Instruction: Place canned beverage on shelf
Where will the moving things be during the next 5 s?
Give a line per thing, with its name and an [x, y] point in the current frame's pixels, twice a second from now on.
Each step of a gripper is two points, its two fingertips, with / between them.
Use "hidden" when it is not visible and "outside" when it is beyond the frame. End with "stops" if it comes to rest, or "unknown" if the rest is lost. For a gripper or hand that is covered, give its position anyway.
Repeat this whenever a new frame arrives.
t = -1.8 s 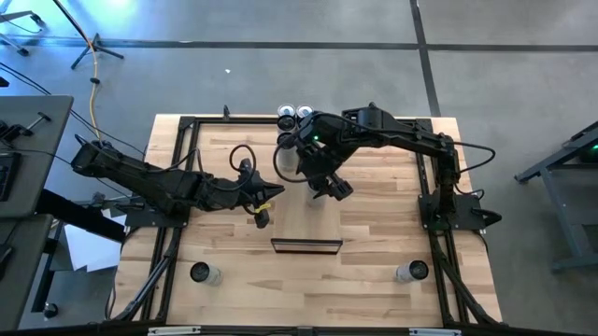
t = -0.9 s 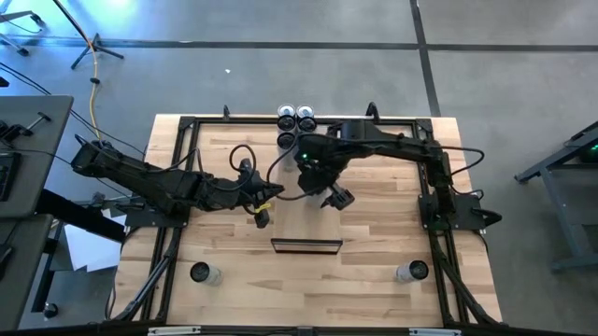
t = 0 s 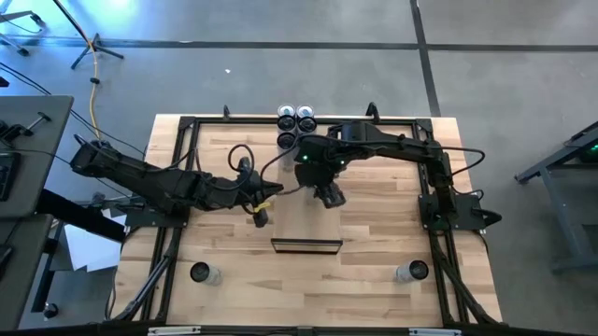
robot's left gripper: [283, 187]/[283, 187] [271, 170]/[271, 170] stops
robot's right gripper: [315, 194]/[309, 179] [310, 177]/[320, 165] [310, 169]/[324, 160] [306, 172]/[322, 162] [307, 174]/[321, 162] [305, 174]/[322, 160] [305, 174]/[322, 155] [312, 177]/[317, 152] [317, 183]/[312, 157] [320, 185]/[311, 160] [325, 185]/[310, 162]

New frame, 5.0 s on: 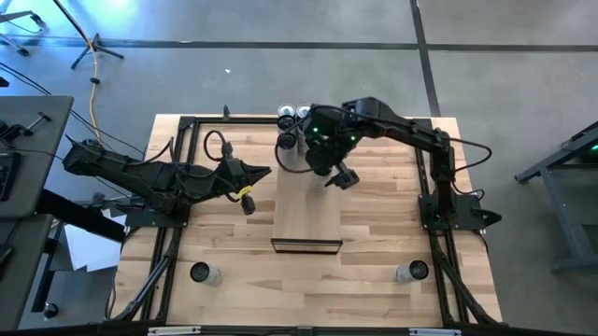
robot's right gripper: [325, 185]/[310, 162] [324, 185]/[310, 162] [315, 182]/[301, 158] [310, 180]/[297, 156] [311, 179]/[300, 155] [322, 183]/[309, 159] [325, 183]/[311, 160] [322, 181]/[313, 167] [317, 176]/[316, 161] [310, 168]/[317, 154] [312, 172]/[322, 157]

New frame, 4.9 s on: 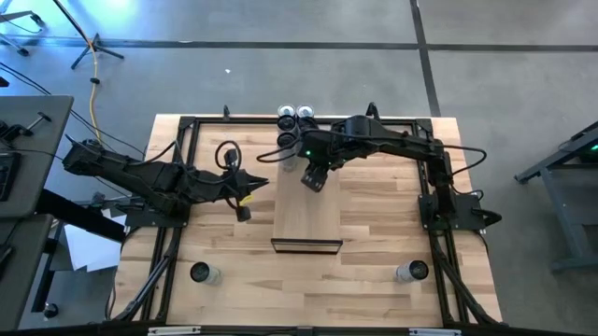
robot's right gripper: [312, 171]/[322, 157] [312, 173]/[322, 157] [312, 173]/[322, 157] [312, 170]/[324, 151] [315, 176]/[324, 151] [319, 175]/[319, 148] [324, 182]/[313, 156] [326, 185]/[309, 162] [317, 183]/[301, 159] [310, 183]/[297, 157] [322, 180]/[309, 155]

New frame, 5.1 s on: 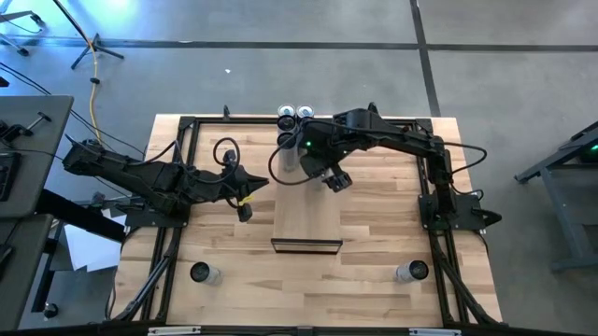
robot's right gripper: [322, 181]/[309, 156] [323, 183]/[311, 162] [321, 175]/[314, 159] [317, 165]/[322, 150] [314, 163]/[322, 149] [308, 162]/[313, 144] [308, 162]/[313, 143] [307, 161]/[312, 142] [303, 163]/[311, 138] [296, 160]/[301, 135] [313, 162]/[318, 134]

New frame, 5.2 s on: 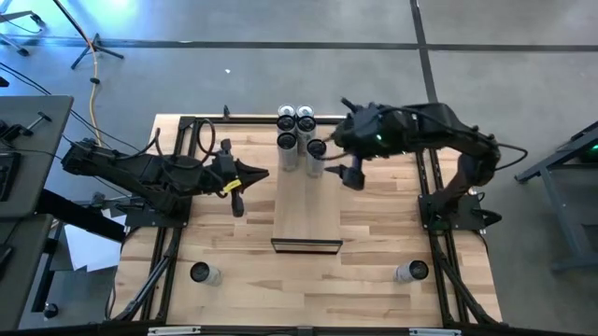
robot's right gripper: [326, 168]/[330, 138] [330, 195]/[339, 174] [326, 209]/[328, 188] [330, 183]/[330, 181] [323, 173]/[323, 173] [322, 167]/[322, 167] [322, 164]/[322, 164] [320, 162]/[320, 162] stops

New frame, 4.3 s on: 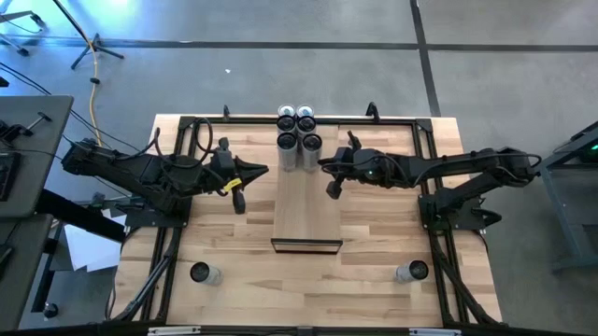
robot's left gripper: [268, 168]/[268, 168] [268, 168]/[268, 168] [266, 163]/[266, 163] [273, 162]/[273, 162] [275, 155]/[275, 155] [278, 153]/[278, 153] [271, 154]/[271, 154] [258, 156]/[258, 156] [258, 172]/[258, 172] stops
robot's right gripper: [318, 161]/[318, 161] [320, 161]/[320, 161] [318, 158]/[318, 158] [318, 159]/[318, 159] [318, 159]/[318, 159] [317, 158]/[317, 158] [322, 158]/[322, 158] [335, 162]/[335, 162] [332, 181]/[332, 181] [329, 180]/[330, 174] [345, 202]/[339, 185]

